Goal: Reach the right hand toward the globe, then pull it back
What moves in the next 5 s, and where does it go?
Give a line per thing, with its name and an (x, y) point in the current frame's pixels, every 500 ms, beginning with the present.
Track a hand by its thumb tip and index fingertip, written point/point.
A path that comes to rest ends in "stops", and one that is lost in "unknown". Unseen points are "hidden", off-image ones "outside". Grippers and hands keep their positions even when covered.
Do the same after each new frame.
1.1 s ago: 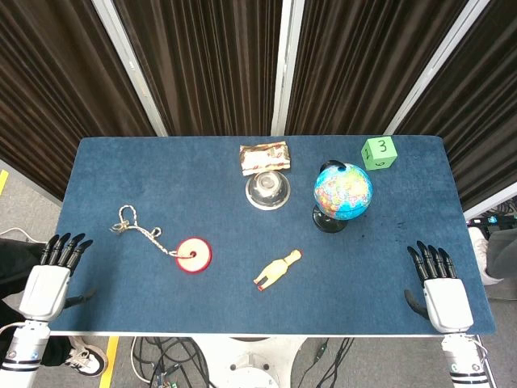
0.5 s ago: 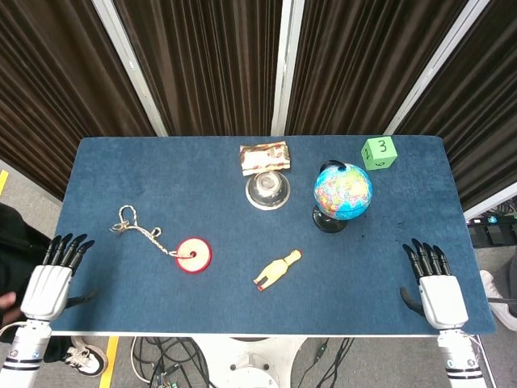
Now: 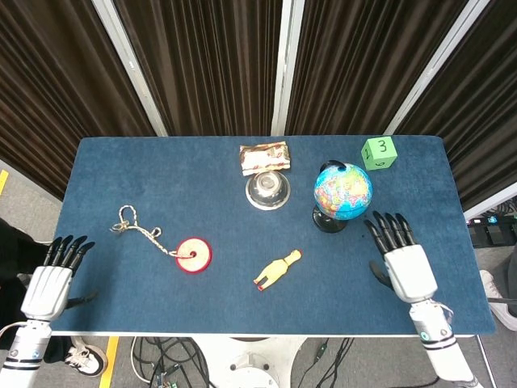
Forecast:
right robot hand: (372, 261)/(365, 221) (344, 246)/(330, 206) (364, 235)/(358, 195) (388, 236)/(389, 192) (358, 251)/(348, 211) (359, 250)/(351, 209) (388, 240)/(394, 198) (369, 248)/(365, 207) (362, 251)/(356, 210) (394, 245)/(403, 202) (400, 272)/(401, 229)

